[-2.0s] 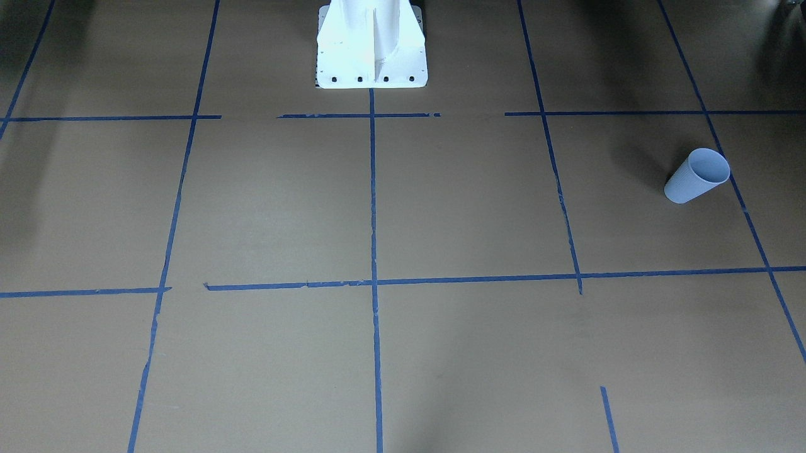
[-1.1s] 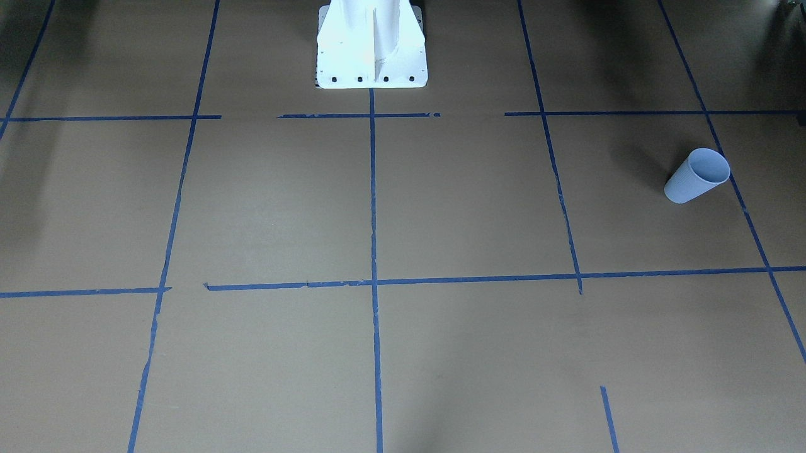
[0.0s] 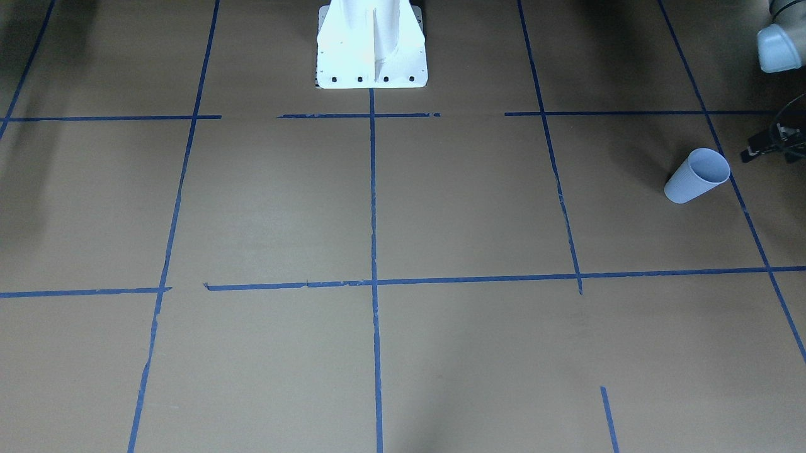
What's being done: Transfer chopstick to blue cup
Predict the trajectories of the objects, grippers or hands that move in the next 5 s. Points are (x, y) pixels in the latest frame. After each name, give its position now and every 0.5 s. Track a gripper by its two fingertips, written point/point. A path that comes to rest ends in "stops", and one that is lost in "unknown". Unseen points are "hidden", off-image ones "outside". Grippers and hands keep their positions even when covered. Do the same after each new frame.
blue cup: (696, 175) (692, 174) (688, 174) (621, 171) (487, 166) (404, 175) (371, 193) stops
robot's left gripper: (783, 160)/(742, 160) (752, 168)/(714, 167) (726, 170)/(712, 169) (681, 168)/(680, 168) (501, 153)/(499, 153) (403, 172)/(401, 172) (390, 184)/(387, 184) (393, 184)/(386, 185) (425, 161)/(383, 165) (443, 154)/(399, 158) (449, 156)/(406, 160)

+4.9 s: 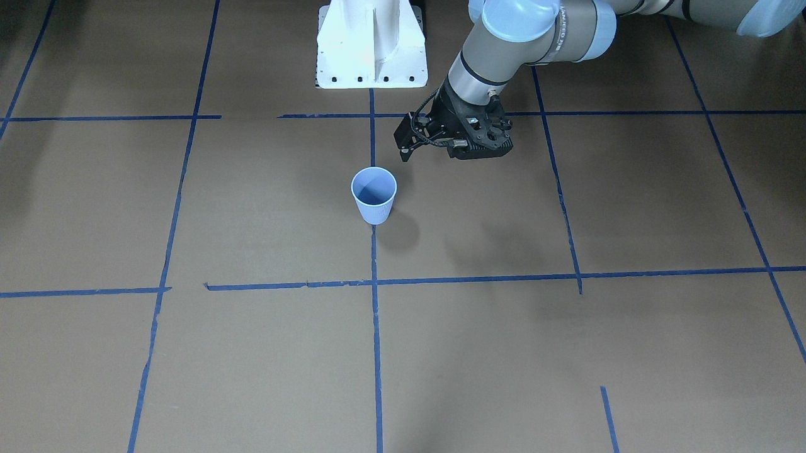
pink chopstick: hidden hidden hidden hidden hidden hidden hidden hidden hidden (263, 155) (345, 157)
robot's left gripper: (449, 156)/(405, 160) (449, 156)/(406, 160) (453, 155)/(410, 159) (456, 155)/(413, 159) (458, 155)/(416, 160) (458, 156)/(416, 160) (456, 156)/(414, 159) (461, 150)/(418, 153) (466, 150)/(424, 153) (471, 152)/(429, 155) (472, 152)/(430, 156)
robot's right gripper: outside outside outside outside outside outside outside outside (182, 105)/(178, 105) (331, 123)/(326, 122) (359, 119)/(355, 118)

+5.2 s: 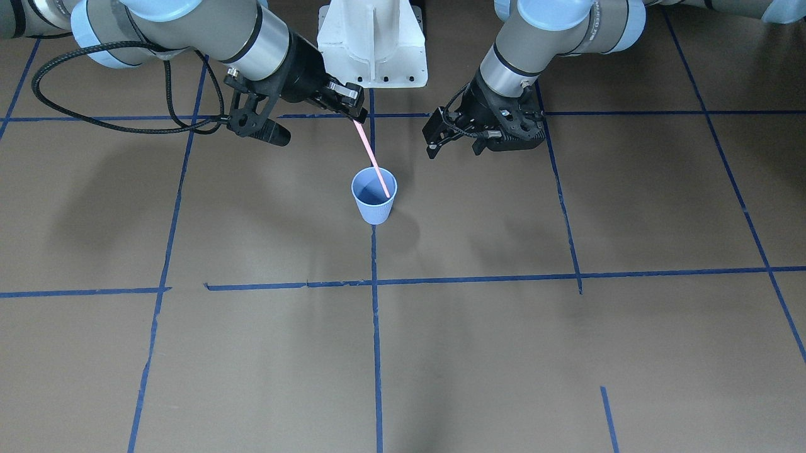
pink chopstick: (371, 157) (364, 162) (358, 167) (353, 172) (348, 176) stops
robot's left gripper: (472, 152)/(430, 156) (472, 153)/(430, 156) (473, 153)/(431, 156) (525, 161)/(483, 163) (622, 161)/(578, 160) (749, 157)/(701, 150) outside outside outside stops
robot's right gripper: (361, 117)/(357, 116) (361, 117)/(357, 115) (367, 123)/(338, 115) (303, 148)/(266, 133) (150, 172)/(115, 163) outside outside outside outside outside outside

